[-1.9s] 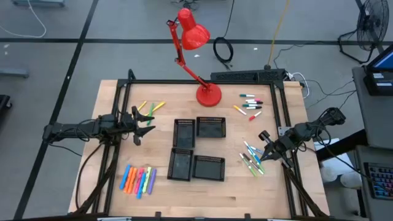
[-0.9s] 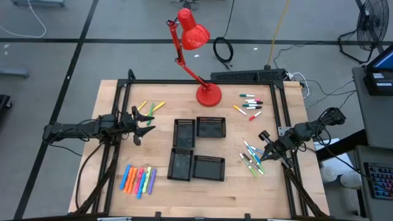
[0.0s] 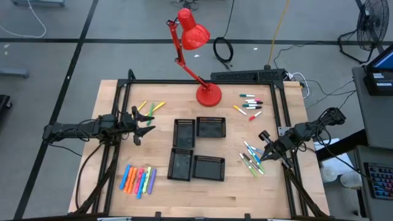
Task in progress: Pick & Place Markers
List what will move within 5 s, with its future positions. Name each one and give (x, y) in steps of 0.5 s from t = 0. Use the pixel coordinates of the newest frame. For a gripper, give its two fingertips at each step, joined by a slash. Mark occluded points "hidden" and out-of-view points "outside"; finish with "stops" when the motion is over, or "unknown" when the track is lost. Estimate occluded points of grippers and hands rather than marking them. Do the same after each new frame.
robot's right gripper: (260, 159)/(260, 159) (260, 159)/(260, 159) (259, 146)/(259, 146) (260, 138)/(260, 138) (251, 141)/(251, 141) (246, 128)/(246, 127) (248, 107)/(255, 102) (242, 117)/(247, 113) (253, 113)/(258, 111) (251, 114)/(255, 112) (248, 114)/(252, 111)

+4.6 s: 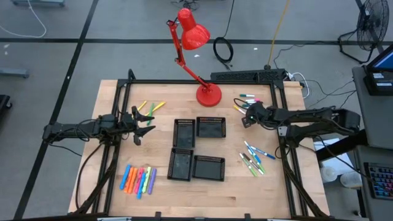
robot's right gripper: (250, 113)/(254, 111) (248, 116)/(251, 112) (246, 121)/(249, 117) (246, 119)/(249, 114) (242, 120)/(243, 115) (243, 115)/(245, 111) (248, 114)/(249, 110) (246, 118)/(247, 112) (247, 127)/(248, 123) (244, 123)/(246, 120) (244, 118)/(245, 118)

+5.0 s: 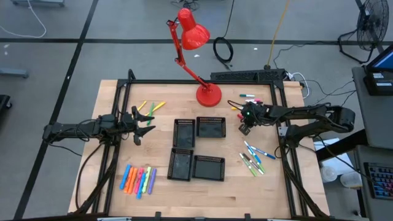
white marker with red cap: (245, 117) (238, 117) (228, 122) (218, 126) (213, 128) (212, 130) (211, 130) (211, 128) stops
robot's right gripper: (244, 118)/(245, 118) (236, 117)/(236, 116) (227, 120)/(227, 120) (216, 125)/(216, 125) (210, 129)/(210, 128) (210, 130)/(211, 128) (210, 129)/(211, 126) (230, 106)/(232, 103) (234, 108)/(236, 103) (235, 111)/(237, 107) (238, 119)/(240, 115)

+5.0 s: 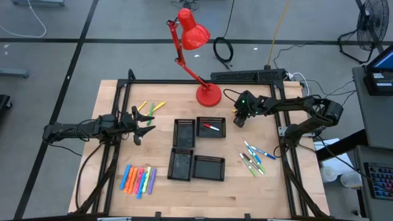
white marker with yellow cap: (239, 110) hidden hidden hidden (239, 118) (235, 121) (231, 124) (226, 125) (223, 126) (214, 129) (211, 131)
robot's right gripper: (238, 119)/(240, 115) (239, 125)/(241, 122) (240, 124)/(241, 123) (240, 123)/(240, 122) (235, 119)/(235, 118) (230, 123)/(231, 122) (226, 123)/(226, 121) (221, 123)/(222, 122) (219, 124)/(219, 122) (208, 128)/(209, 127) (206, 131)/(206, 129)

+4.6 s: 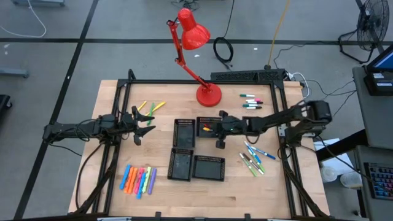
robot's right gripper: (207, 129)/(207, 128) (206, 131)/(206, 129) (206, 131)/(206, 129) (206, 132)/(206, 128) (214, 116)/(216, 111) (239, 108)/(244, 104) (246, 104)/(250, 100) (251, 106)/(256, 103) (248, 112)/(252, 108) (246, 103)/(250, 100) (247, 90)/(252, 87)

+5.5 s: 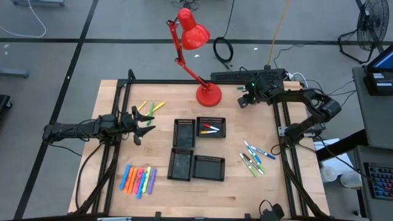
white marker with green cap: (244, 88) (244, 88) hidden hidden hidden hidden hidden hidden (219, 112) (214, 128) (213, 128)
robot's right gripper: (243, 97)/(247, 95) (242, 85)/(246, 83) (239, 86)/(243, 84) (241, 94)/(245, 92) (240, 93)/(244, 91) (239, 90)/(243, 88) (240, 90)/(241, 90) (232, 88)/(233, 87) (212, 116)/(213, 115) (212, 127)/(212, 126) (212, 126)/(212, 125)

